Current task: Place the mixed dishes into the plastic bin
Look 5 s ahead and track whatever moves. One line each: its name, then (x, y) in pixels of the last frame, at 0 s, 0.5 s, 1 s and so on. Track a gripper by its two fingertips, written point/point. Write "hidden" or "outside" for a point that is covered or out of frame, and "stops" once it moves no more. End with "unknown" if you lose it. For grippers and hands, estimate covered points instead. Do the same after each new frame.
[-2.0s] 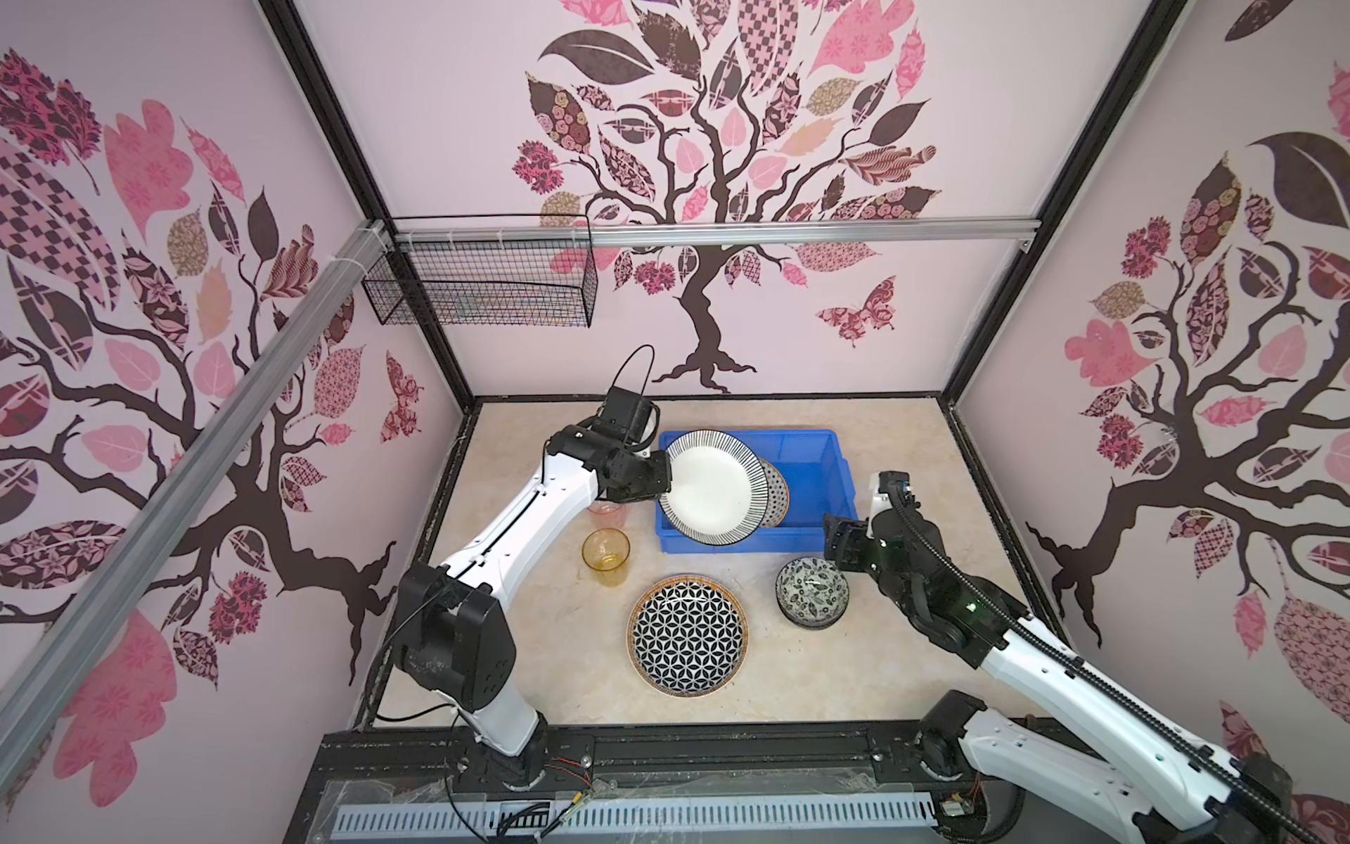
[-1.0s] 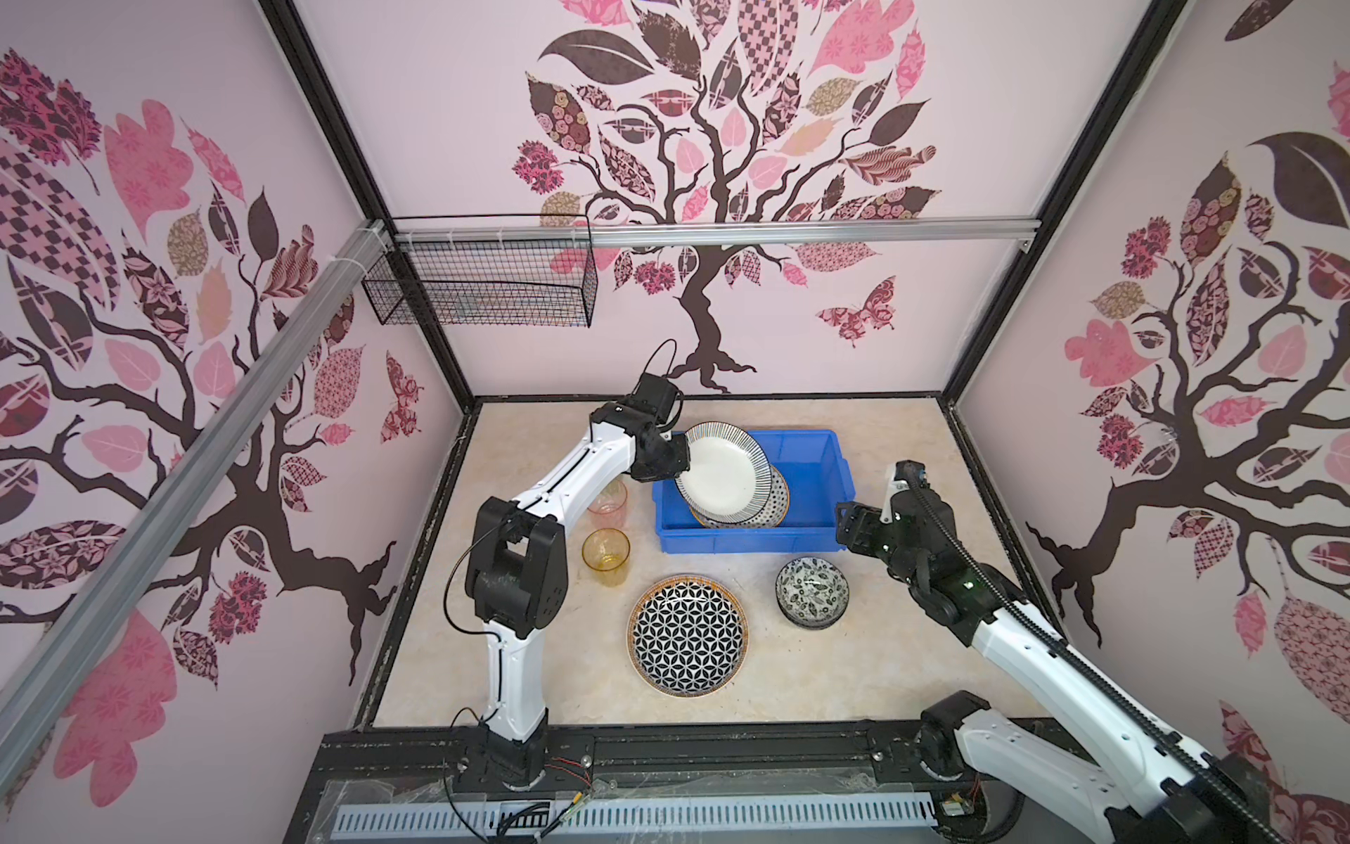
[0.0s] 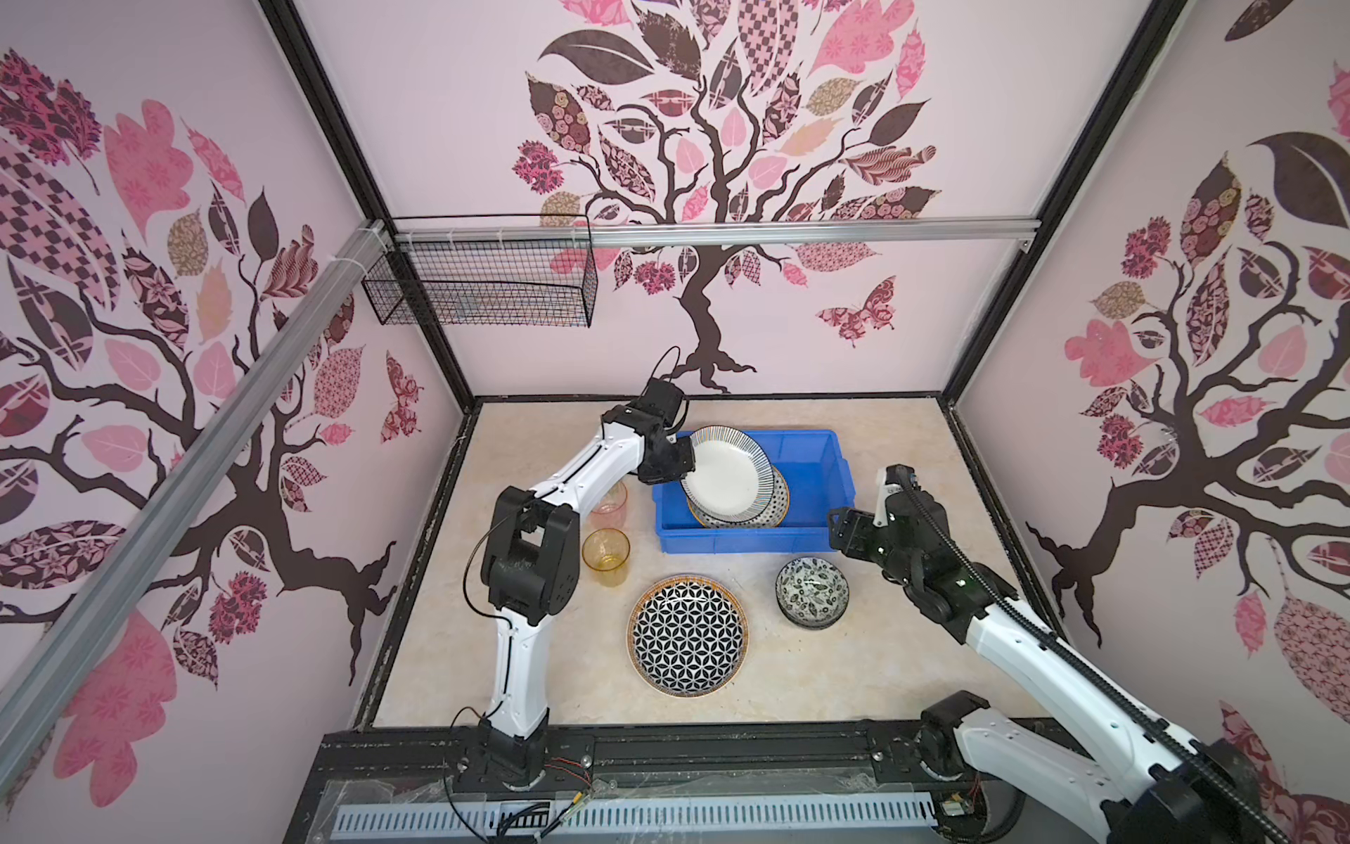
robot's right gripper: (828, 513)/(865, 522) (825, 515)/(861, 523) (822, 517)/(858, 526) (817, 521)/(853, 529) (812, 524)/(847, 532) (810, 526)/(844, 534) (808, 526)/(842, 534) stops

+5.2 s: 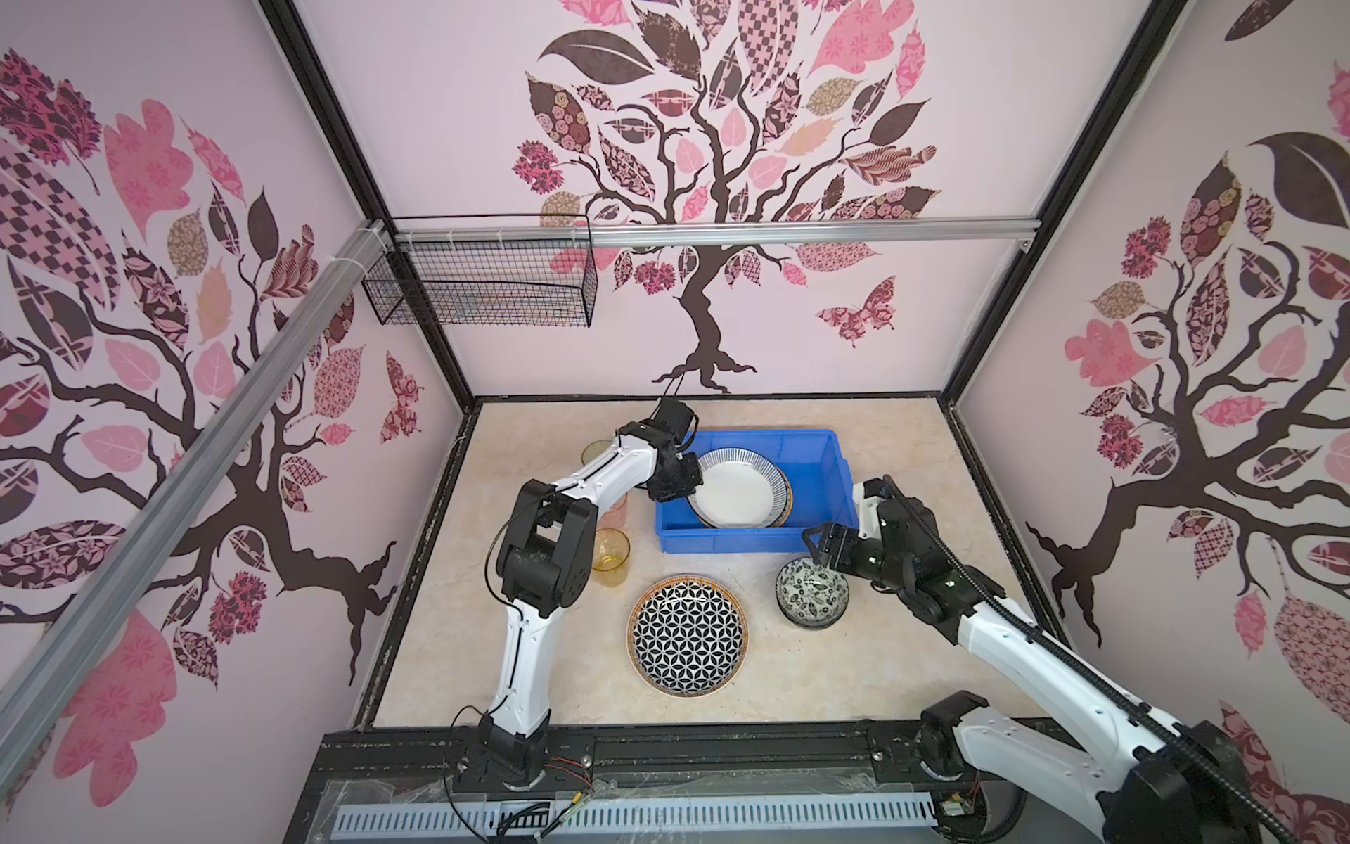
robot's left gripper: (685, 493)/(691, 491) (688, 494)/(695, 492) (685, 494)/(692, 492) (676, 489)/(685, 487) (659, 488)/(670, 486) (628, 525)/(639, 524) (607, 578)/(619, 577) (607, 634)/(620, 631) (618, 646)/(633, 641) (627, 649)/(640, 644) (639, 644)/(645, 641)
robot's right gripper: (803, 534)/(835, 543) (801, 536)/(833, 545) (799, 538)/(831, 546) (796, 538)/(826, 544) (774, 540)/(802, 541) (749, 568)/(776, 564) (729, 601)/(756, 593) (729, 601)/(756, 594) (728, 604)/(756, 596) (733, 602)/(762, 594) (738, 584)/(769, 575)

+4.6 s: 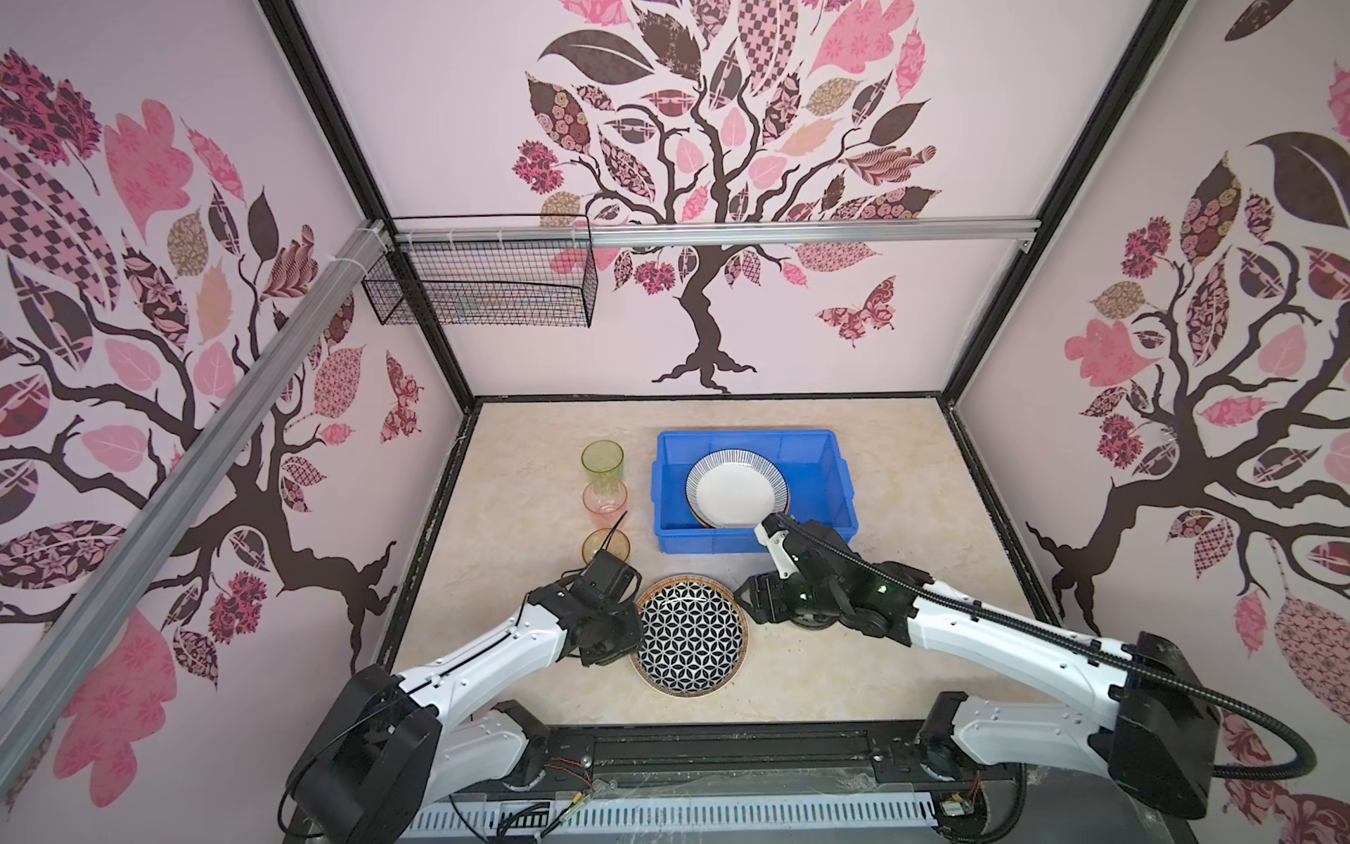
geometric plate with orange rim: (688, 635) (692, 628) (694, 625) (679, 633) (673, 631) (683, 599) (695, 569) (703, 525) (715, 499) (724, 480) (728, 473)
robot's left gripper: (629, 649)/(641, 643) (641, 641)/(646, 639) (641, 639)/(645, 638) (627, 640)/(630, 639) (619, 631)/(622, 630) (628, 596)/(631, 596) (643, 567)/(645, 567) (650, 526)/(652, 525) (669, 499)/(671, 499) (679, 475)/(681, 475) (683, 468)/(685, 468)
robot's right gripper: (733, 598)/(763, 590) (740, 583)/(771, 574) (740, 578)/(772, 570) (743, 567)/(776, 558) (751, 561)/(784, 553) (758, 557)/(793, 548) (763, 551)/(801, 541) (778, 532)/(815, 527) (780, 527)/(818, 520) (779, 524)/(816, 519) (785, 515)/(820, 513)

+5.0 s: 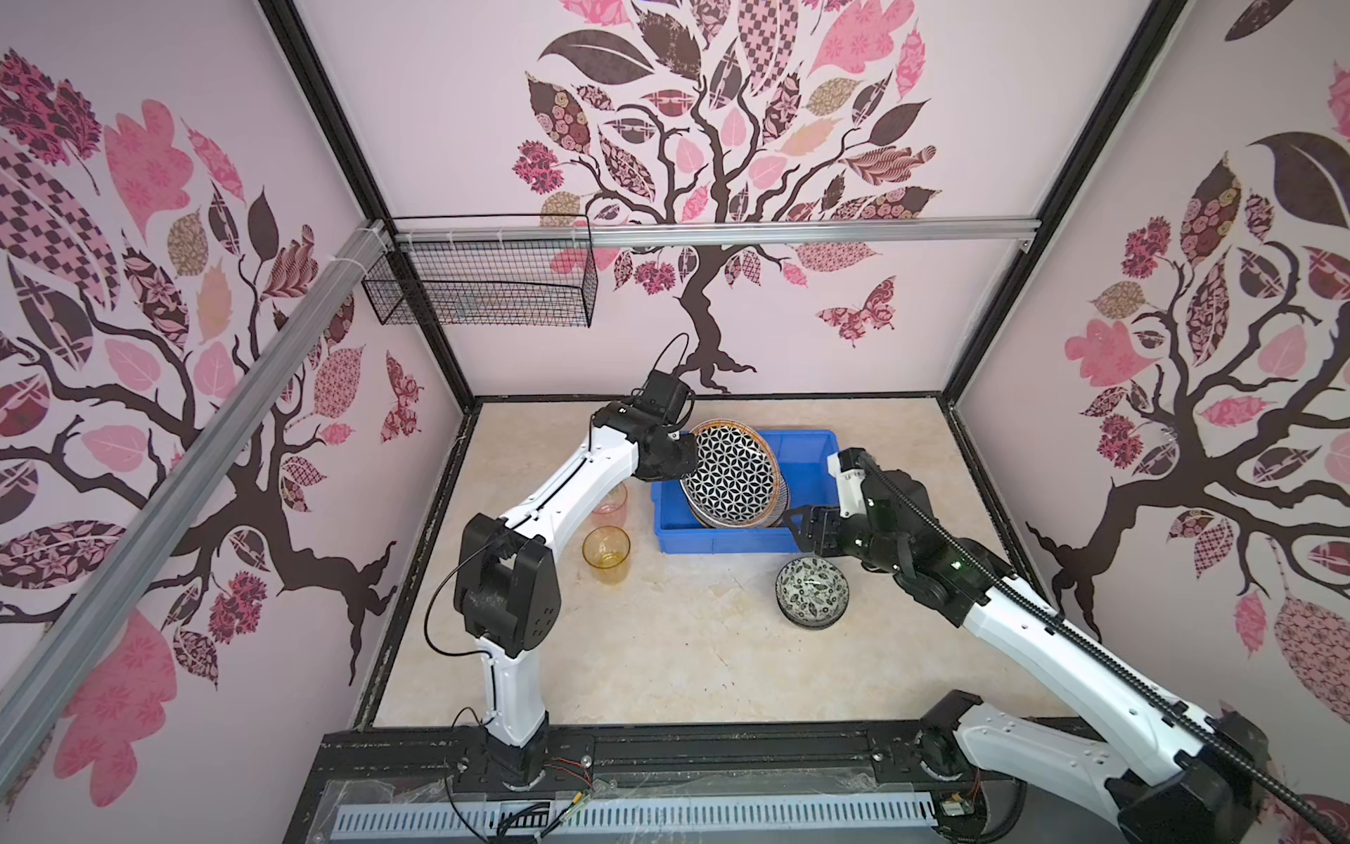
geometric plate with orange rim: (728, 473) (730, 473) (730, 479) (731, 482) (734, 483) (739, 484) (749, 487) (759, 489) stops
robot's left gripper: (683, 468)/(685, 468) (686, 468)/(688, 468) (686, 477)/(688, 477) (687, 478)/(689, 478) (689, 480)/(690, 480) (694, 483)/(696, 482) (703, 487)/(705, 486) (715, 489)/(717, 488) (709, 495)/(715, 494) stops

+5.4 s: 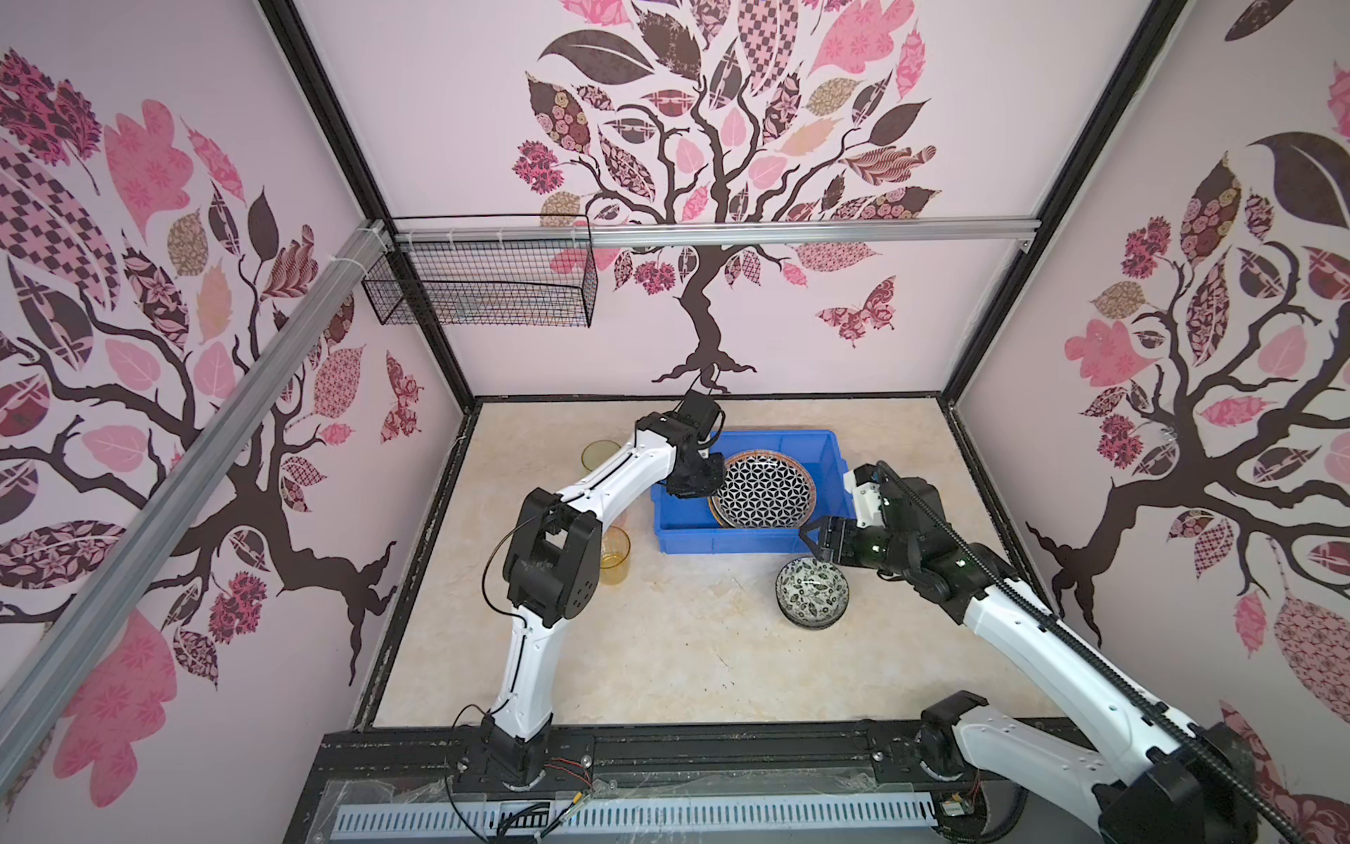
robot's left gripper: (707, 492)/(715, 491) (703, 490)/(712, 489) (698, 519)/(708, 519) (721, 553)/(734, 554) (747, 572)/(767, 574) (757, 588)/(776, 590) (769, 586)/(788, 588) (775, 588)/(791, 590) (778, 588)/(789, 589) (781, 584)/(782, 584) (780, 580)/(781, 580)
robot's right gripper: (800, 532)/(832, 536) (814, 547)/(849, 551) (823, 555)/(858, 559) (826, 555)/(861, 559) stops

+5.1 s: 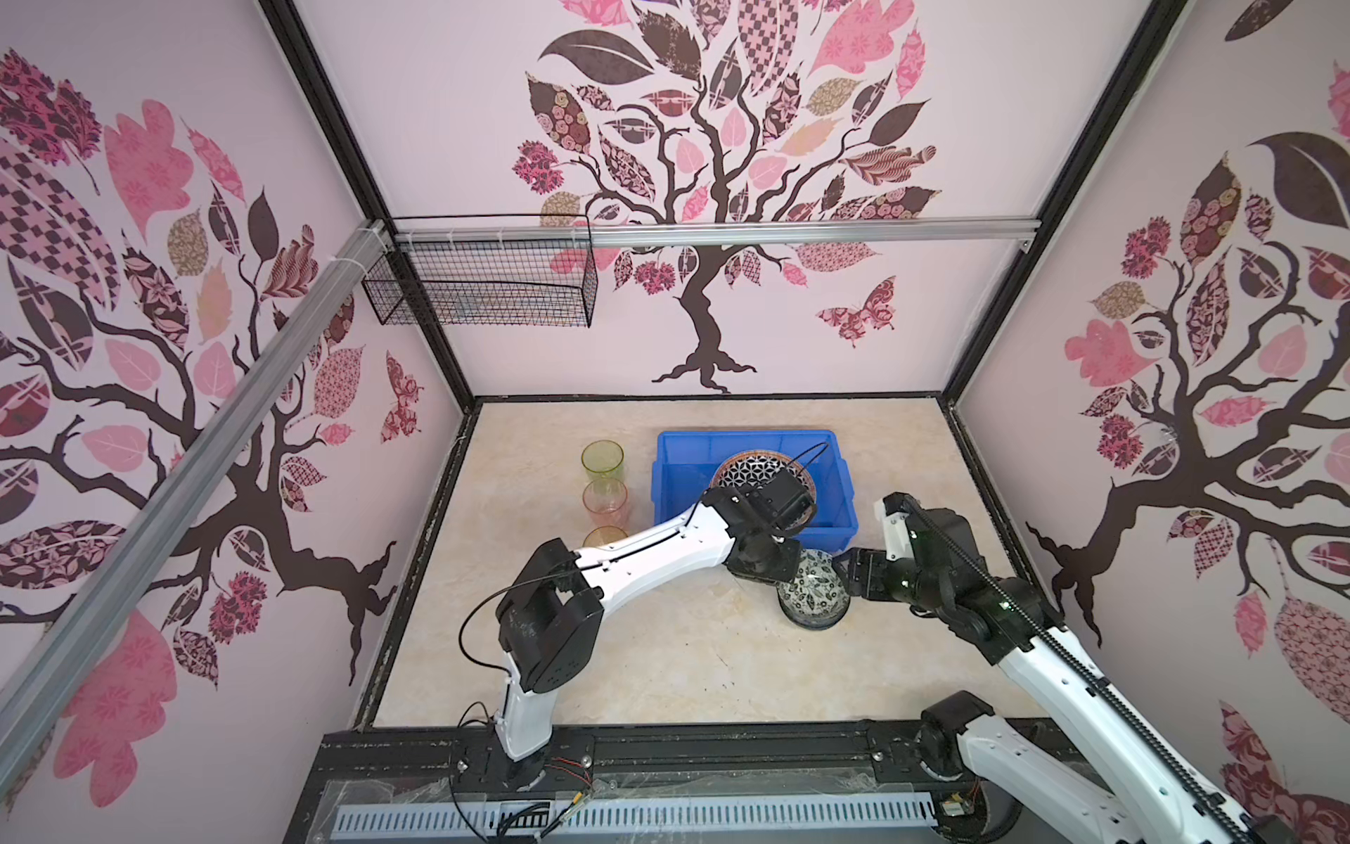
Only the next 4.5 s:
green leaf-patterned bowl: (812, 582) (793, 547) (770, 525) (757, 477) (742, 464) (747, 466) (747, 466) (747, 470) (753, 474) (755, 481)
robot's left gripper: (779, 575)/(780, 575) (761, 541)/(762, 541) (734, 523)/(734, 523) (728, 471)/(729, 471) (714, 463)/(715, 463) (719, 465)/(719, 465) (718, 464)/(719, 464) (717, 469)/(718, 469) (725, 471)/(726, 471) (727, 481)/(727, 481)

